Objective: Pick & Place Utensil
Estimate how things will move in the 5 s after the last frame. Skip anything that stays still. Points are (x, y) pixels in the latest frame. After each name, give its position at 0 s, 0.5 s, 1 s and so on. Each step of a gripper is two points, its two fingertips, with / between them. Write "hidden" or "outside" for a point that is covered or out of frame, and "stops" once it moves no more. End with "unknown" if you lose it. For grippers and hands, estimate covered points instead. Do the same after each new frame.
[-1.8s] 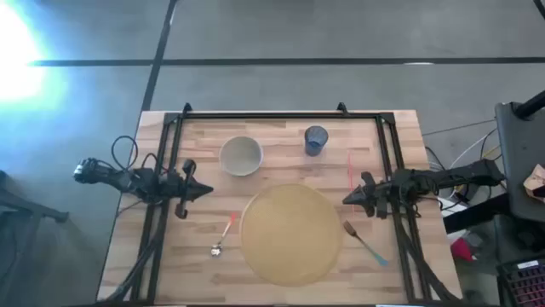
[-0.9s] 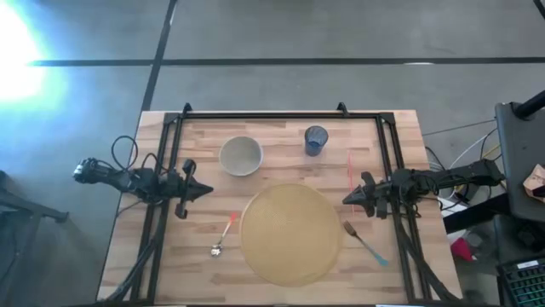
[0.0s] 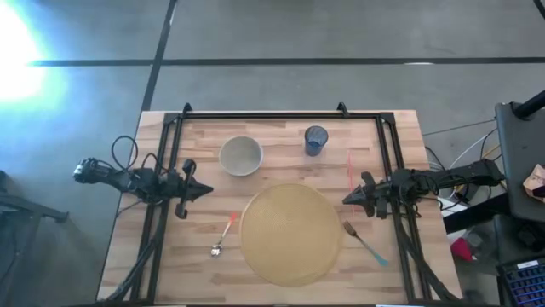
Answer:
robot's left gripper: (213, 192)/(213, 192) (213, 192)/(213, 192) (213, 192)/(213, 192) (213, 190)/(213, 190) (213, 174)/(214, 179) (205, 155)/(208, 163) (203, 142)/(209, 149) (201, 133)/(208, 139) (198, 124)/(206, 131) (202, 126)/(209, 132) (212, 125)/(219, 130)

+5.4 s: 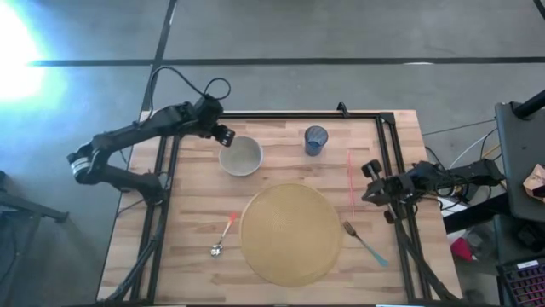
gray bowl: (241, 156) (241, 156) (241, 156) (241, 156) (244, 157) (251, 164) (265, 186) (281, 211) (288, 224) (288, 229) (288, 231)
robot's left gripper: (218, 127)/(225, 131) (221, 133)/(228, 137) (224, 140)/(230, 143) (225, 142)/(229, 144) (228, 144)/(228, 144) (234, 149)/(234, 149) (248, 171)/(248, 171) (267, 195)/(267, 195) (272, 206)/(272, 206) (272, 209)/(272, 209) (273, 214)/(273, 214)

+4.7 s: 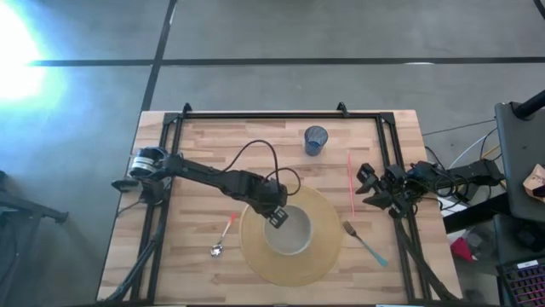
robot's left gripper: (273, 211)/(273, 211) (272, 214)/(273, 215) (272, 213)/(274, 216) (269, 208)/(274, 215) (265, 184)/(268, 192) (254, 168)/(258, 176) (256, 156)/(259, 165) (250, 141)/(254, 150) stops
robot's right gripper: (362, 200)/(356, 193) (362, 200)/(356, 192) (361, 197)/(354, 189) (359, 192)/(352, 182) (352, 174)/(351, 164) (362, 148)/(366, 138) (368, 125)/(377, 117) (357, 116)/(366, 109) (338, 120)/(346, 115) (326, 124)/(333, 118) (319, 133)/(326, 128)

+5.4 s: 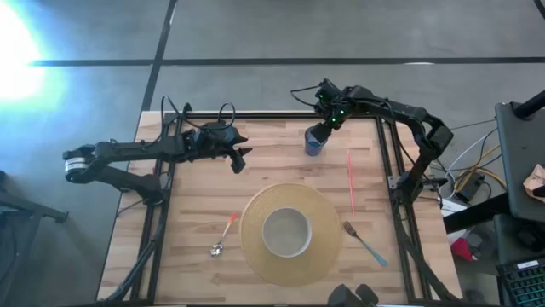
blue translucent cup: (316, 141) (318, 143) (322, 150) (326, 158) (330, 166) (329, 171) (327, 176) stops
robot's left gripper: (247, 139)/(251, 148) (247, 139)/(251, 148) (246, 140)/(251, 148) (245, 142)/(250, 149) (244, 149)/(249, 156) (249, 163)/(252, 171) (249, 163)/(252, 171) (249, 163)/(252, 171) (249, 163)/(252, 171) (249, 163)/(252, 171) (241, 164)/(246, 174)
robot's right gripper: (319, 135)/(325, 130) (324, 134)/(324, 134) (326, 132)/(326, 132) (331, 138)/(331, 138) (337, 156)/(337, 156) (341, 171)/(341, 171) (333, 168)/(333, 167) (331, 167)/(331, 167) (331, 166)/(332, 165) (331, 165)/(335, 159) (335, 159)/(339, 152)

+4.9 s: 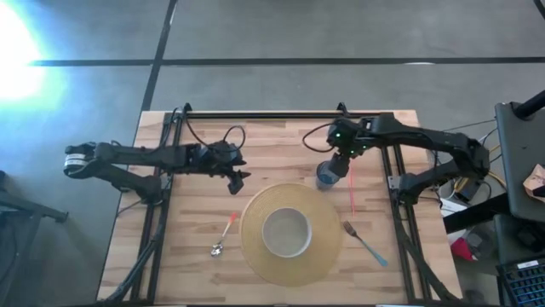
red-handled spoon: (223, 237) (223, 237) (223, 237) (223, 237) (223, 237) (223, 237) (223, 237) (224, 236) (226, 232) (234, 217) (242, 201)
robot's left gripper: (245, 163)/(250, 173) (231, 176)/(237, 185) (227, 206)/(234, 215) (224, 220)/(233, 228) (224, 228)/(233, 235) (220, 231)/(230, 238) (219, 232)/(228, 239) (221, 235)/(223, 237) (221, 235)/(222, 235) (228, 220)/(228, 220) (250, 203)/(250, 203)
robot's right gripper: (333, 161)/(338, 153) (341, 157)/(345, 150) (343, 165)/(347, 158) (341, 172)/(345, 165) (341, 172)/(345, 165) (341, 172)/(344, 165) (341, 172)/(344, 165) (341, 171)/(344, 166) (341, 171)/(344, 165) (344, 170)/(346, 164) (344, 182)/(345, 176)

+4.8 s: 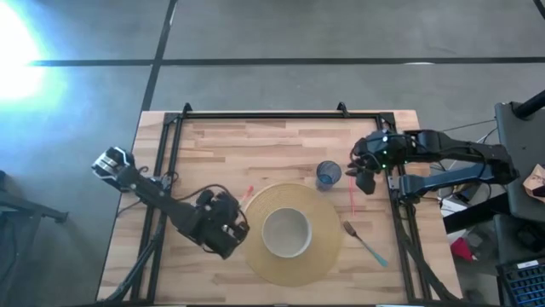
red-handled spoon: (238, 207) (246, 193) (254, 180) (262, 175) (268, 171) (268, 172) (269, 172) (272, 169) (283, 163) (291, 158) (293, 155)
robot's left gripper: (240, 206)/(240, 206) (258, 197)/(258, 197) (255, 174)/(255, 174) (262, 169)/(262, 169) (269, 171)/(269, 171) (271, 172)/(271, 172) (271, 172)/(271, 173) (270, 172)/(271, 173) (268, 169)/(275, 177) (252, 159)/(262, 169) (233, 151)/(244, 159)
robot's right gripper: (346, 175)/(348, 168) (330, 193)/(330, 188) (306, 189)/(305, 180) (294, 175)/(296, 162) (284, 176)/(286, 163) (277, 174)/(280, 162) (277, 164)/(279, 159) (278, 162)/(278, 162) (287, 160)/(287, 160) (306, 146)/(306, 146) (302, 137)/(302, 137)

